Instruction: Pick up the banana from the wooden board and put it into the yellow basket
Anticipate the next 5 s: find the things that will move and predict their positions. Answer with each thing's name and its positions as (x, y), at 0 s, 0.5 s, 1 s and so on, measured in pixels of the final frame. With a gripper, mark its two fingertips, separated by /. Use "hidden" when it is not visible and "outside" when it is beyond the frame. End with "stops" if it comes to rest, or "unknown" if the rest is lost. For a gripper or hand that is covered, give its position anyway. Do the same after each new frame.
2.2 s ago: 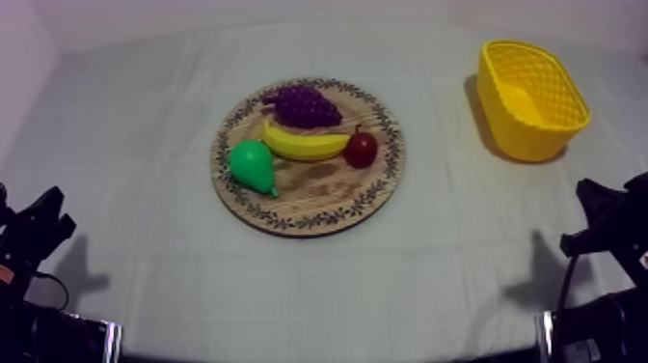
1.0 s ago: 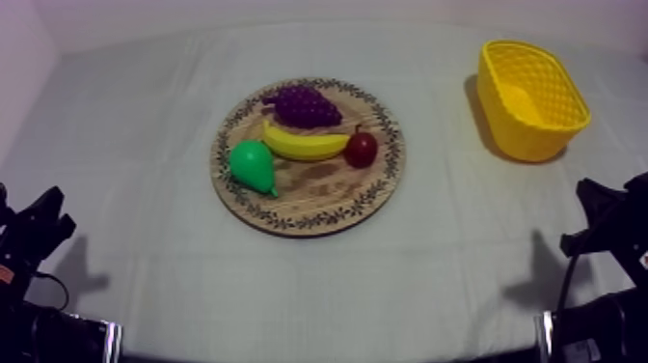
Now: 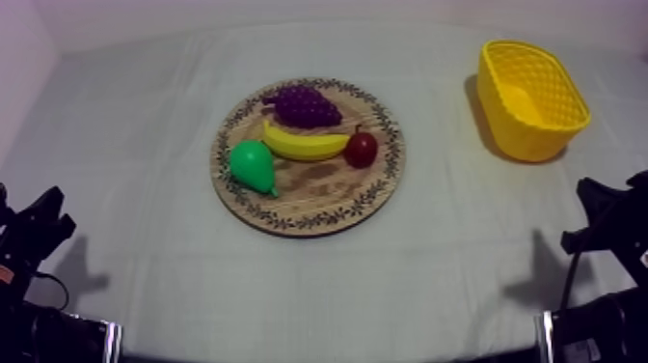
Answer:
right gripper: (565, 242)/(582, 183) (600, 162)/(610, 119) outside outside outside outside outside (368, 69)/(343, 37) (319, 77)/(321, 46) (307, 77)/(318, 55) (314, 88)/(319, 65)

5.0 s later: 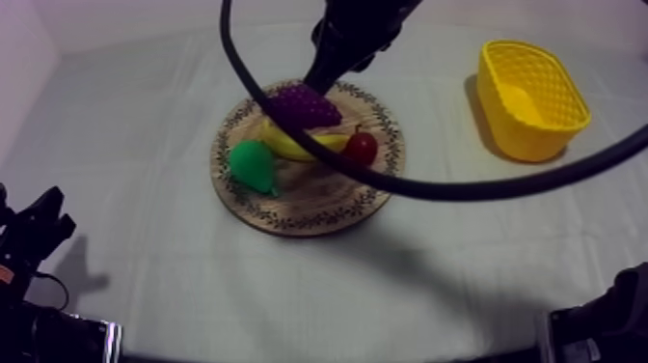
yellow toy banana: (306, 145) (306, 145) (306, 145) (307, 142) (312, 131) (339, 100) (406, 61) (493, 50) (543, 50) (534, 69) (526, 88)
red toy cherry: (360, 149) (360, 149) (360, 149) (360, 149) (360, 153) (358, 161) (354, 164) (345, 165) (340, 166) stops
right gripper: (314, 88)/(319, 65) (306, 125)/(305, 93) (288, 160)/(293, 122) (287, 167)/(294, 133) (293, 156)/(300, 124) (323, 124)/(330, 93) (393, 77)/(403, 53) (480, 48)/(498, 35) (532, 33)/(554, 29) (531, 38)/(552, 41) (529, 44)/(549, 53)

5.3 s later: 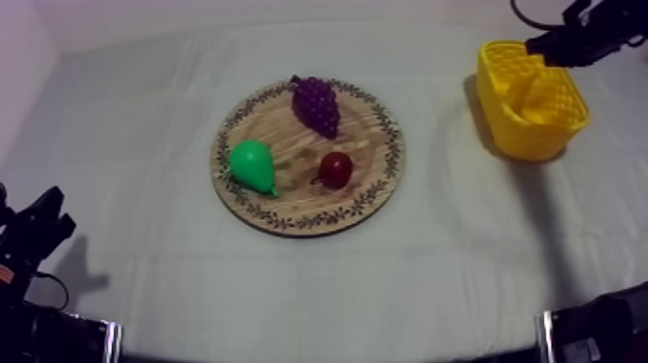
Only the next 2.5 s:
right gripper: (529, 48)/(548, 60) (554, 131)/(564, 100) (562, 222)/(569, 154) (557, 251)/(567, 185) (561, 249)/(572, 188) (560, 252)/(572, 188)

